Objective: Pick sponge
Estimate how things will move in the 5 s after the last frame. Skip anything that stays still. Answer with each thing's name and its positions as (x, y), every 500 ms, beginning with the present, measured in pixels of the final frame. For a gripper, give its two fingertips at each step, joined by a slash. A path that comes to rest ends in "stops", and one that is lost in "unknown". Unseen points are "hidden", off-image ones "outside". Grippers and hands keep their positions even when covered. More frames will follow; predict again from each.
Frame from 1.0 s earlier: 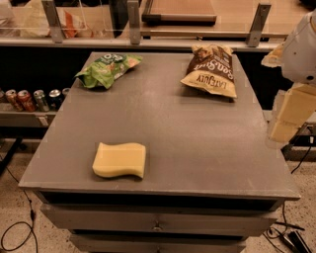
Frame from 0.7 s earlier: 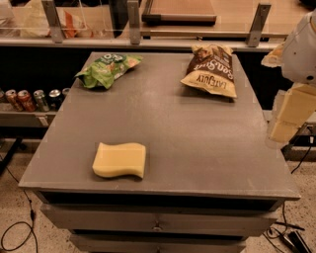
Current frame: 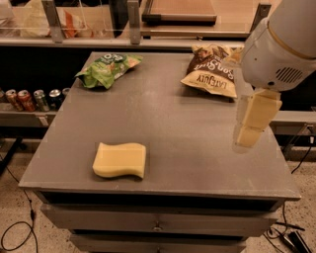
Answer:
yellow sponge: (119, 160) (119, 160) (119, 160) (119, 160) (119, 160) (119, 160) (119, 160) (119, 158) (117, 154) (118, 148) (119, 142)
robot gripper: (240, 149)/(223, 63) (202, 159)/(177, 77) (159, 174)/(135, 93) (156, 176)/(132, 95) (142, 179)/(122, 103) (132, 181)/(115, 107) (123, 184)/(108, 112) (114, 182)/(103, 120) (110, 170)/(104, 137) (112, 163)/(105, 132) (114, 156)/(106, 128)

